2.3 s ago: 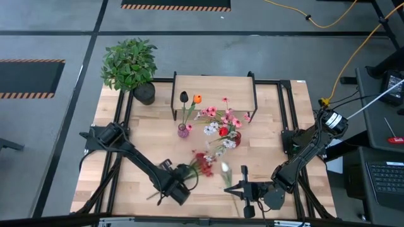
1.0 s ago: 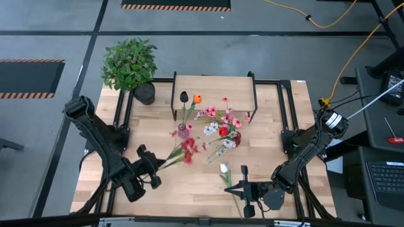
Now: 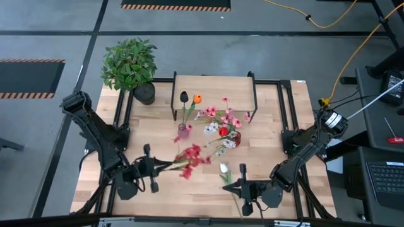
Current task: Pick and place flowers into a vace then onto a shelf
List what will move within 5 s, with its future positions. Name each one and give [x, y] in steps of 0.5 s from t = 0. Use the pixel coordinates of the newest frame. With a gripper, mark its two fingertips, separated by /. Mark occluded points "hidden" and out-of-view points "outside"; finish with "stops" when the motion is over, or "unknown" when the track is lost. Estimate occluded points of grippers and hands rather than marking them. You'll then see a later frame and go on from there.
red flower sprig: [187, 161] [188, 166] [183, 151] [186, 133] [189, 126] [193, 119] [190, 114] [182, 111] [180, 110] [184, 109] [188, 111]
robot's left gripper: [172, 162]/[172, 162] [180, 164]/[180, 164] [184, 146]/[184, 146] [185, 127]/[185, 127] [188, 121]/[188, 121] [189, 118]/[189, 118] [190, 117]/[190, 117] [187, 117]/[187, 117] [181, 115]/[181, 115] [183, 114]/[183, 114] [184, 117]/[184, 117]
robot's right gripper: [223, 188]/[223, 188] [221, 186]/[221, 186] [221, 186]/[221, 185] [221, 186]/[221, 185] [221, 186]/[221, 185] [221, 186]/[221, 185] [221, 186]/[221, 185] [221, 186]/[221, 185] [220, 184]/[220, 184] [219, 181]/[219, 180] [219, 181]/[219, 180]

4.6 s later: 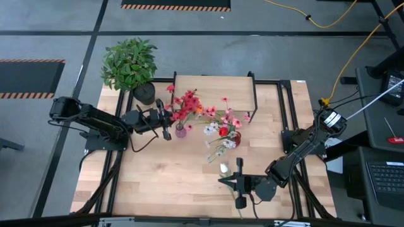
red flower sprig: [186, 108] [188, 112] [190, 113] [191, 114] [192, 114] [189, 115] [187, 119] [185, 120] stops
robot's left gripper: [183, 114]/[183, 114] [184, 117]/[184, 117] [187, 117]/[187, 117] [187, 118]/[187, 118] [186, 118]/[186, 119] [184, 120]/[185, 121] [183, 120]/[183, 122] [181, 117]/[184, 123] [175, 117]/[180, 125] [168, 119]/[173, 127] [166, 147]/[167, 152]

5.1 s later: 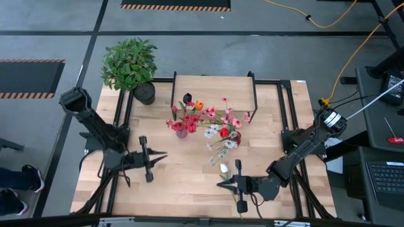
white tulip: [228, 181] [228, 181] [228, 181] [228, 181] [228, 181] [228, 181] [225, 182] [219, 183] [214, 182] [202, 184] [188, 185]
robot's left gripper: [167, 153]/[168, 155] [171, 172]/[171, 172] [169, 176]/[169, 176] [169, 175]/[169, 175] [169, 176]/[168, 176] [169, 176]/[168, 176] [169, 176]/[168, 176] [168, 176]/[168, 176] [168, 176]/[168, 176] [168, 177]/[168, 177] [169, 179]/[169, 182]
robot's right gripper: [217, 185]/[217, 185] [222, 195]/[222, 195] [231, 206]/[231, 206] [235, 204]/[236, 203] [233, 207]/[237, 201] [233, 201]/[238, 196] [233, 202]/[235, 200] [233, 200]/[233, 200] [229, 196]/[229, 196] [222, 202]/[222, 202] [211, 194]/[211, 194]

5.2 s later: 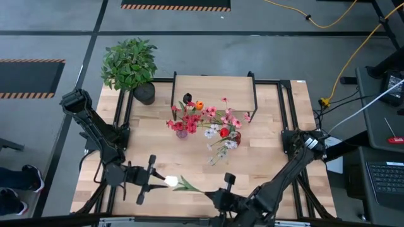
white tulip: [182, 185] [165, 194] [158, 199] [156, 195] [154, 191] [153, 186] [154, 184] [157, 181] [163, 175] [169, 169] [174, 163]
robot's left gripper: [169, 182]/[168, 186] [172, 182]/[169, 189] [166, 185]/[163, 194] [172, 186]/[169, 195] [171, 188]/[167, 197] [174, 184]/[171, 193] [174, 185]/[173, 189] [176, 184]/[176, 185] [172, 181]/[172, 181] [180, 173]/[180, 173] [184, 161]/[184, 162]
robot's right gripper: [206, 194]/[206, 194] [191, 196]/[191, 196] [183, 197]/[183, 197] [179, 192]/[179, 192] [178, 189]/[178, 189] [177, 187]/[177, 187] [177, 187]/[177, 187] [179, 196]/[180, 189] [201, 194]/[201, 192] [213, 183]/[213, 183] [234, 175]/[234, 175]

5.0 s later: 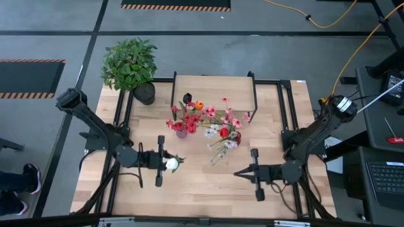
white tulip: [174, 163] [163, 134] [159, 118] [160, 114] [164, 116] [167, 118] [171, 119] stops
robot's left gripper: [184, 161]/[184, 162] [174, 137]/[174, 138] [171, 118]/[171, 119] [172, 119]/[172, 119] [173, 120]/[173, 120] [175, 120]/[175, 120] [178, 123]/[178, 124] [178, 123]/[179, 128] [177, 123]/[178, 130] [173, 122]/[174, 128] [170, 126]/[170, 133]
robot's right gripper: [234, 175]/[234, 175] [244, 168]/[244, 168] [242, 162]/[242, 162] [241, 159]/[241, 159] stops

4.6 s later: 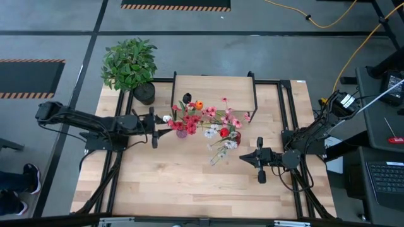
robot's left gripper: [172, 123]/[173, 129] [169, 126]/[170, 133] [169, 131]/[169, 138] [169, 135]/[169, 136] [169, 132]/[169, 138] [169, 128]/[170, 137] [171, 125]/[174, 134] [175, 125]/[178, 134] [178, 123]/[182, 132] stops

